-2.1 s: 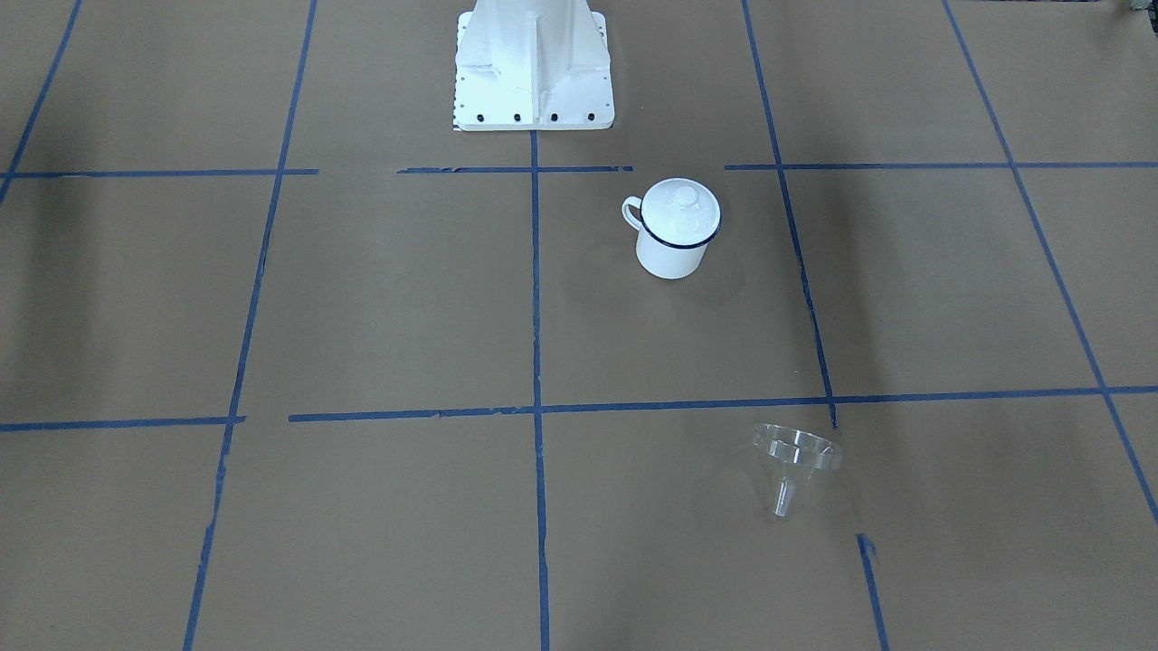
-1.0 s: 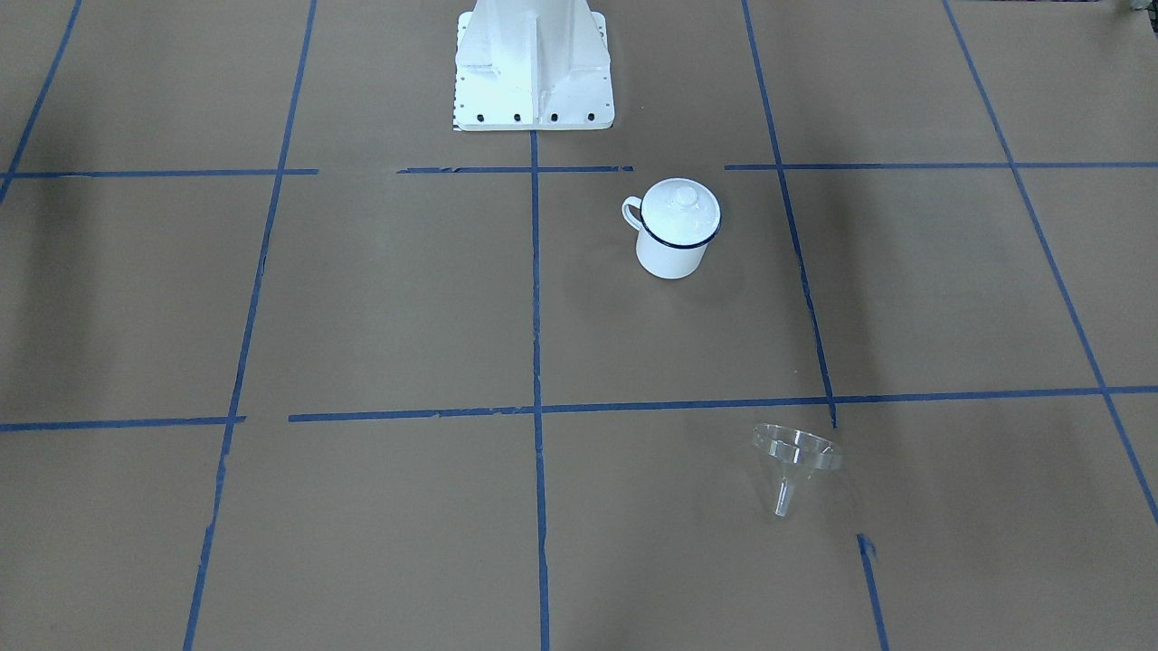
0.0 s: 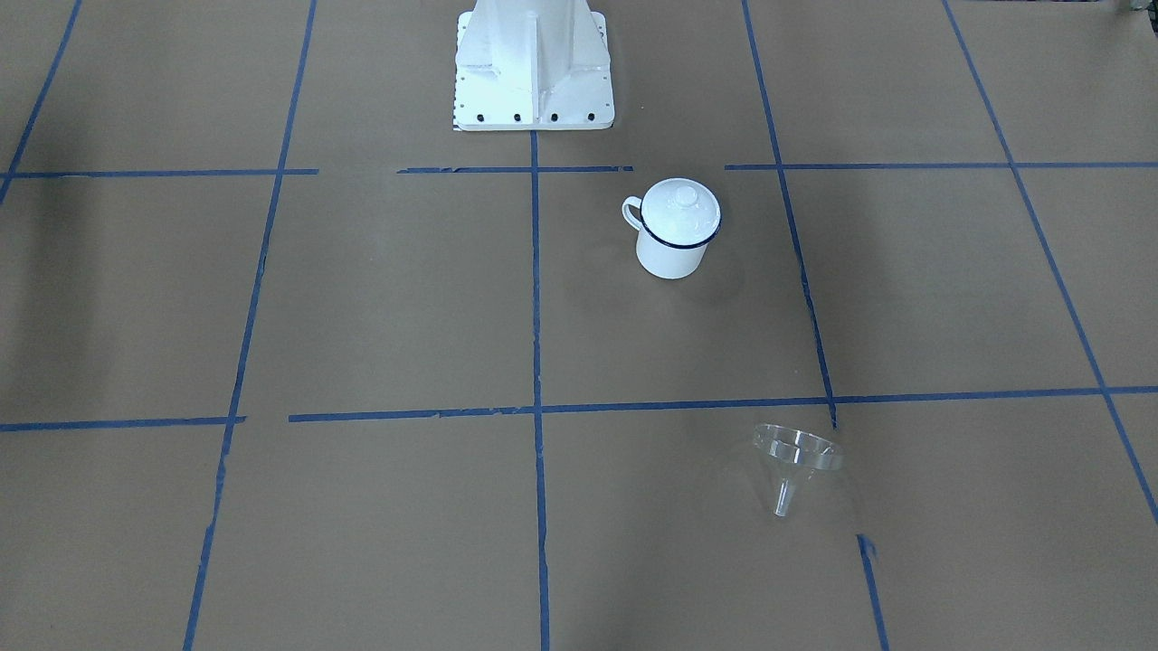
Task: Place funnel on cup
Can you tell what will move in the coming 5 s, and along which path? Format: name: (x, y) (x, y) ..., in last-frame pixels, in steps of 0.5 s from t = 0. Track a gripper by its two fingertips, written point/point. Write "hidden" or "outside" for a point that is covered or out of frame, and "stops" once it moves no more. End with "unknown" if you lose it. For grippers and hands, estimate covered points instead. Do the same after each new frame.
white round lid: (680, 210) (680, 210) (680, 210) (680, 210) (680, 210) (680, 210) (680, 210) (685, 207) (704, 193) (728, 213) (753, 245)
robot's left gripper: outside (1112, 161)/(1029, 156) (888, 157)/(813, 158) (770, 185)/(700, 189) (733, 206)/(668, 209) (718, 199)/(655, 204) (712, 198)/(656, 202) (696, 201)/(672, 203) (713, 184)/(689, 186) (770, 178)/(744, 179) (785, 225)/(761, 225)

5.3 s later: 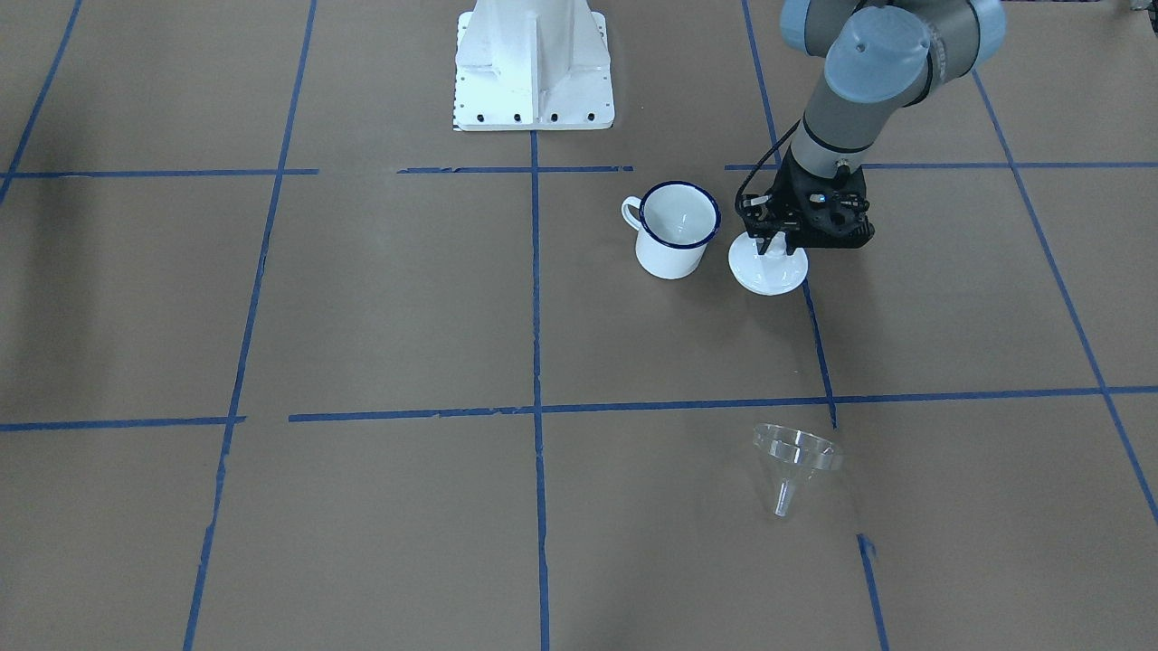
white round lid: (769, 264) (771, 274) (773, 284) stops
clear plastic funnel: (794, 461) (794, 461) (794, 461) (794, 461) (794, 461) (794, 461) (794, 461) (794, 461) (806, 456) (853, 409) (914, 321)
robot's left gripper: (786, 251)/(762, 251) (790, 276)/(768, 276) (808, 278)/(762, 276) (845, 282)/(780, 282) (842, 303)/(786, 324) (837, 393)/(817, 433) (812, 417)/(794, 458) (804, 438)/(786, 479) (798, 464)/(793, 476) (861, 461)/(860, 463) (902, 347)/(902, 349)

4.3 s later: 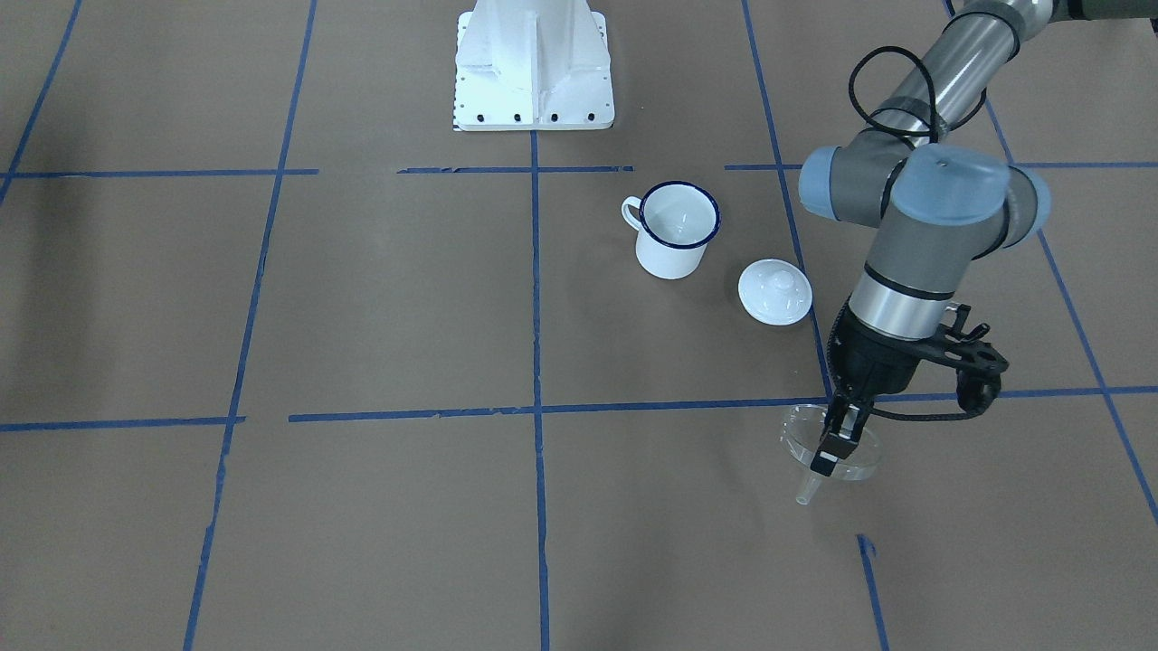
clear plastic funnel: (827, 448) (887, 360) (860, 277) (755, 199) (696, 168) (689, 192) (684, 213) stops
robot's left gripper: (820, 469)/(819, 471) (898, 410)/(898, 412) (843, 271)/(842, 273) (694, 186)/(692, 187) (652, 176)/(649, 177) (659, 204)/(656, 205) (669, 203)/(650, 211) (700, 183)/(638, 206) (851, 229)/(770, 243) (1152, 268)/(1050, 267) outside

